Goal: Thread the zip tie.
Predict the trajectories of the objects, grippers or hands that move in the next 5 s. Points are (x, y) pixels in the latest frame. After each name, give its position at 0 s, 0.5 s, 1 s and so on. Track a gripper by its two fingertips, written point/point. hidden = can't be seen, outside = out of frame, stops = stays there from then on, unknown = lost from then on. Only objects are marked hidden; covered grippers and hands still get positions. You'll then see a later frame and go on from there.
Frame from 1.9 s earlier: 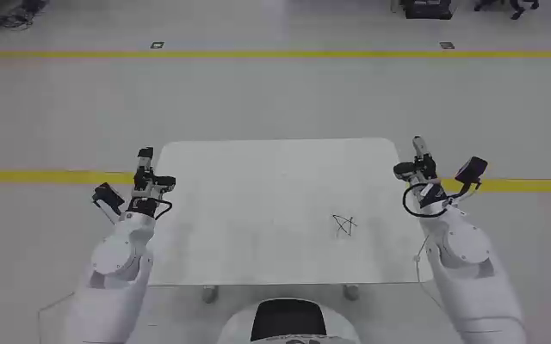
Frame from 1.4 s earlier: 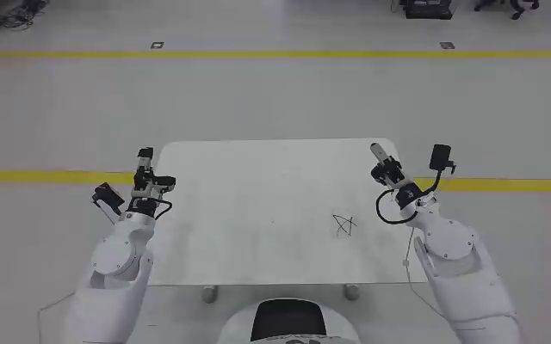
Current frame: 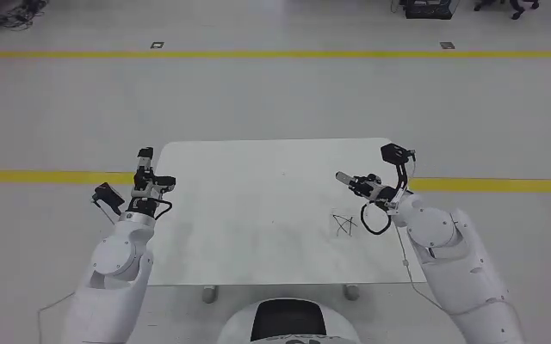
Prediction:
robot's right gripper: (336, 175)/(368, 183) (327, 188)/(365, 191) (323, 193)/(362, 192) (320, 207)/(357, 191) (322, 213)/(358, 195) (329, 221)/(364, 200) (330, 227)/(363, 204) (328, 229)/(360, 205) (326, 227)/(358, 206) (329, 227)/(358, 207) (335, 225)/(351, 214)

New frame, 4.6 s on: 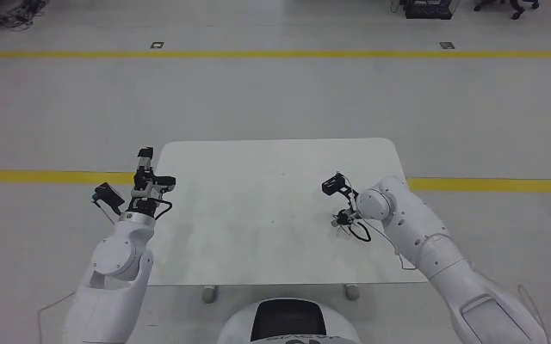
black zip tie: (341, 225) (341, 225) (341, 225) (341, 225) (341, 225) (341, 225) (340, 225) (340, 225) (342, 222) (346, 217) (346, 213)
robot's right gripper: (331, 226)/(357, 208) (335, 225)/(350, 215) (335, 226)/(346, 218) (335, 225)/(344, 219) (336, 224)/(343, 219) (336, 224)/(341, 220) (337, 224)/(339, 222) (338, 224)/(339, 223) (340, 218)/(340, 218) (346, 214)/(346, 214) (345, 209)/(345, 209)

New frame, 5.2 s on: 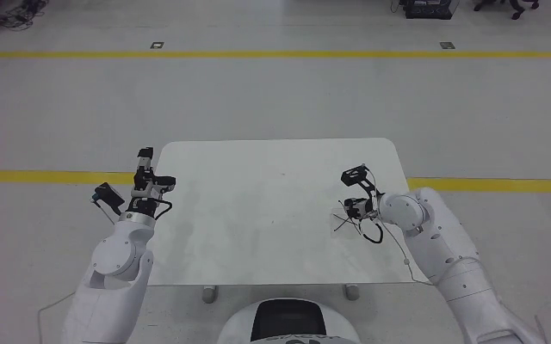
black zip tie: (346, 212) (346, 212) (338, 213) (331, 211) (325, 207) (319, 204) (315, 200) (316, 197) (317, 195) (318, 192) (316, 188)
robot's left gripper: (168, 180)/(147, 150) (168, 180)/(147, 150) (168, 180)/(147, 150) (168, 180)/(147, 150) (168, 180)/(147, 150) (168, 180)/(147, 150) (185, 184)/(184, 161) (209, 184)/(234, 179) (225, 183)/(261, 193) (244, 179)/(286, 206) (273, 176)/(309, 217)
robot's right gripper: (345, 209)/(345, 209) (345, 209)/(345, 209) (338, 210)/(338, 210) (324, 212)/(325, 212) (320, 208)/(320, 208) (318, 199)/(318, 199) (314, 195)/(314, 195) (315, 191)/(316, 191) (316, 191)/(316, 191) (319, 186)/(319, 186) (317, 183)/(317, 183)

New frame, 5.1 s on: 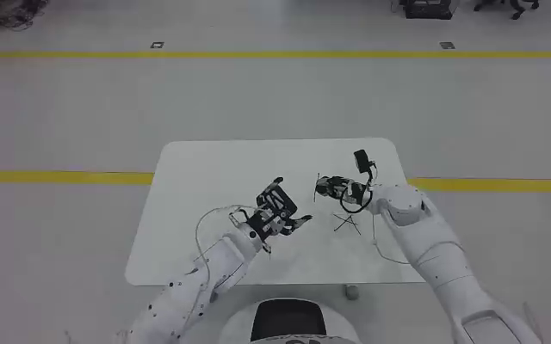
black zip tie: (316, 187) (316, 185) (315, 185) (313, 184) (311, 183) (309, 182) (307, 184) stops
robot's left gripper: (273, 176)/(309, 217) (285, 179)/(309, 225) (290, 176)/(308, 223) (291, 175)/(303, 220) (290, 170)/(302, 215) (295, 171)/(304, 216) (291, 170)/(305, 214) (297, 181)/(302, 196) stops
robot's right gripper: (317, 183)/(317, 183) (317, 180)/(317, 180) (315, 181)/(315, 182) (314, 179)/(314, 180) (313, 178)/(313, 179) (311, 177)/(311, 177) (309, 178)/(309, 179) (308, 180)/(308, 181) stops

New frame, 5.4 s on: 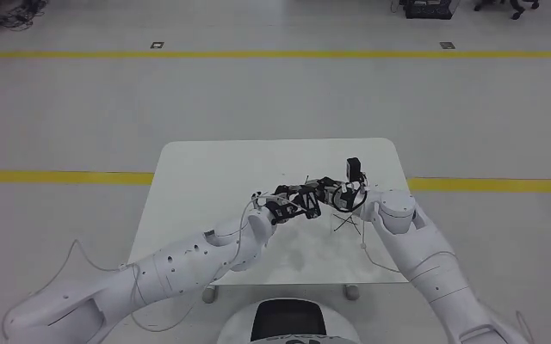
black zip tie: (304, 187) (303, 188) (303, 188) (303, 188) (297, 188) (293, 188) (292, 188) (297, 186) stops
robot's left gripper: (298, 183)/(301, 193) (298, 184)/(301, 192) (299, 185)/(301, 191) (300, 189)/(301, 189) (294, 183)/(295, 183) (290, 180)/(290, 181) (289, 188)/(289, 188) stops
robot's right gripper: (305, 184)/(305, 184) (304, 185)/(304, 185) (304, 185)/(304, 186) (304, 185)/(304, 185) (312, 168)/(315, 198) (316, 165)/(318, 200) (333, 165)/(331, 196) (333, 166)/(332, 197) (340, 171)/(335, 196) (350, 174)/(345, 194) (350, 174)/(345, 194)

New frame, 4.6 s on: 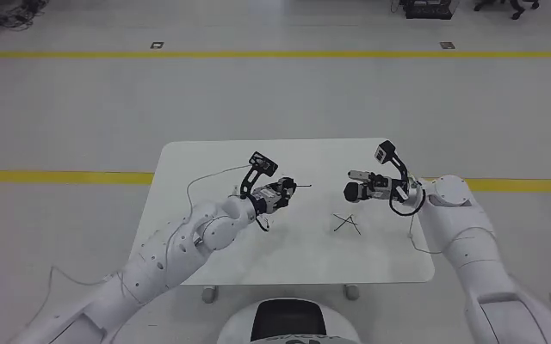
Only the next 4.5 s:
black zip tie: (297, 186) (298, 187) (300, 187) (302, 190) (306, 196) (307, 202) stops
robot's left gripper: (293, 185)/(293, 185) (291, 186)/(291, 186) (293, 189)/(293, 188) (295, 191)/(295, 191) (298, 199)/(298, 199) (298, 200)/(298, 200) (297, 206)/(297, 206) stops
robot's right gripper: (350, 174)/(345, 194) (350, 174)/(345, 194) (348, 175)/(341, 195) (332, 180)/(327, 201) (329, 182)/(321, 205) (328, 183)/(320, 207) (327, 188)/(321, 211) (317, 198)/(316, 209) (315, 204)/(315, 205) (316, 205)/(316, 205)

